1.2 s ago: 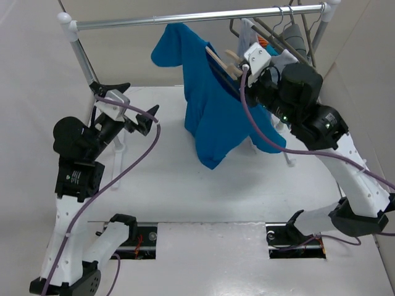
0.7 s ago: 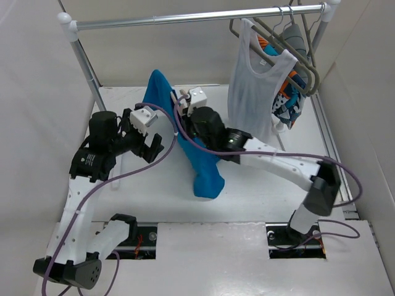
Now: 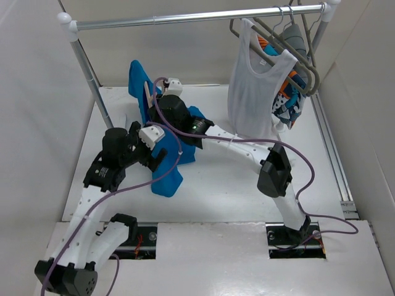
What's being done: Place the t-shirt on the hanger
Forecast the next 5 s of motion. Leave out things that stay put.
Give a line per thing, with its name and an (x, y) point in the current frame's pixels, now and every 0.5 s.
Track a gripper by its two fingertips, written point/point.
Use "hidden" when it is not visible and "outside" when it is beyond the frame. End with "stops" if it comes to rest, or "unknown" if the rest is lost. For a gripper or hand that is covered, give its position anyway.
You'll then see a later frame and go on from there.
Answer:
blue t-shirt: (164, 129) (165, 131) (169, 137) (166, 148) (157, 145) (137, 131) (135, 114) (134, 113) (131, 112) stops
beige hanger: (152, 102) (157, 102) (165, 108) (161, 116) (149, 112) (119, 85) (115, 57) stops
robot's left gripper: (147, 137)/(165, 155) (141, 136)/(161, 148) (152, 150)/(153, 151) (147, 141)/(149, 142) (135, 141)/(137, 141) (102, 134)/(105, 135) (109, 102)/(112, 102) (98, 116)/(132, 123) (105, 163)/(132, 178) (108, 176)/(131, 187) (108, 178)/(130, 189)
robot's right gripper: (150, 109)/(150, 109) (154, 109)/(155, 109) (158, 115)/(159, 115) (159, 115)/(174, 101) (179, 123)/(193, 105) (187, 123)/(202, 104) (188, 121)/(203, 102) (195, 120)/(211, 100) (219, 152)/(233, 132) (253, 178)/(270, 163) (259, 179)/(278, 167)

